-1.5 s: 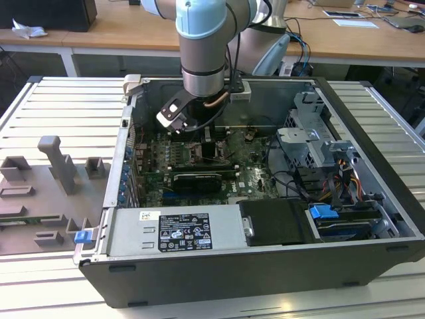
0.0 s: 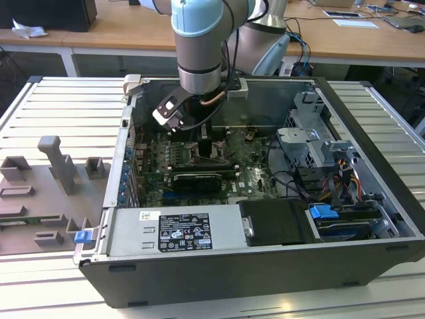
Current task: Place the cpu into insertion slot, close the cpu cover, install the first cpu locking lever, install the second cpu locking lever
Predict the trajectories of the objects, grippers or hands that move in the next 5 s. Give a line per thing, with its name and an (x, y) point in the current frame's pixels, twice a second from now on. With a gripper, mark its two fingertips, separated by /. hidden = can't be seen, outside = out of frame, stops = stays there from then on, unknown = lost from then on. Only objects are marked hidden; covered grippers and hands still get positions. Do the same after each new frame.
gripper: (206, 158)/(204, 140) (204, 156)/(202, 138) (202, 157)/(200, 139) (200, 156)/(198, 138) (195, 156)/(194, 138) (195, 155)/(194, 137) (192, 155)/(191, 137) (192, 154)/(191, 136) (193, 152)/(192, 133) (199, 151)/(198, 134) (202, 148)/(202, 140)

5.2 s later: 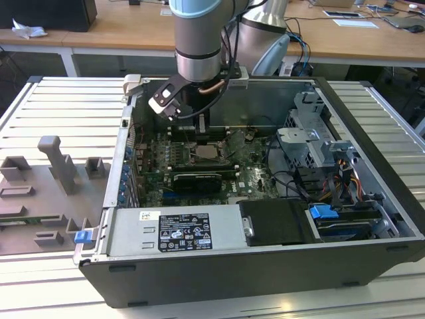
gripper: (203, 145)/(203, 143) (205, 145)/(204, 144) (207, 144)/(207, 144) (209, 144)/(209, 144) (217, 144)/(217, 144) (218, 136)/(218, 136) (221, 136)/(221, 135) (227, 136)/(227, 136) (234, 136)/(234, 135) (241, 136)/(241, 135) (247, 135)/(247, 135)

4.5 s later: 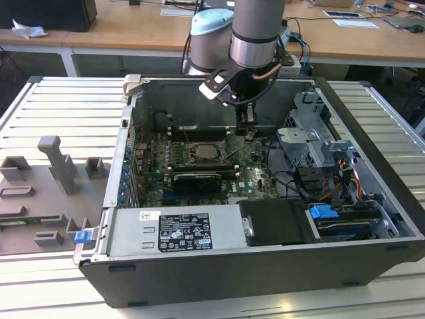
gripper: (241, 136)/(241, 135) (247, 135)/(247, 135) (252, 136)/(252, 136) (252, 138)/(252, 138) (250, 139)/(250, 139) (249, 139)/(249, 139) (246, 139)/(246, 139) stops

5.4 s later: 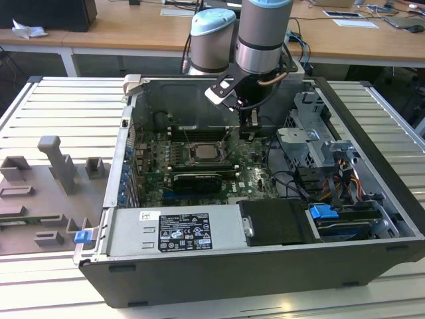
metal CPU cover frame: (230, 141) (229, 141) (228, 140) (227, 140) (226, 140) (226, 140) (224, 140) (223, 140) (222, 140) (218, 141) (209, 150)
gripper: (243, 139)/(243, 139) (241, 139)/(241, 139) (240, 139)/(240, 139) (239, 139)/(239, 139) (238, 139)/(238, 139) (237, 139)/(237, 139) (235, 139)/(235, 139) (233, 140)/(233, 139) (230, 140)/(230, 140) (226, 140)/(226, 140) (218, 144)/(218, 144)

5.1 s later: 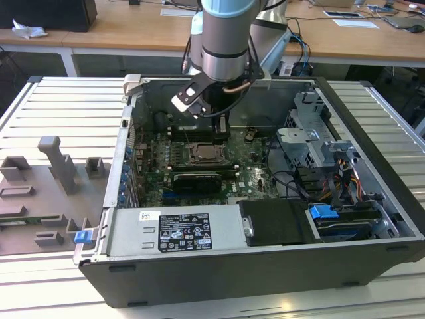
gripper: (217, 145)/(217, 145) (214, 146)/(214, 145) (212, 146)/(212, 146) (210, 146)/(210, 146) (208, 146)/(207, 146) (207, 145)/(207, 145) (208, 139)/(208, 138) (208, 129)/(208, 128) stops

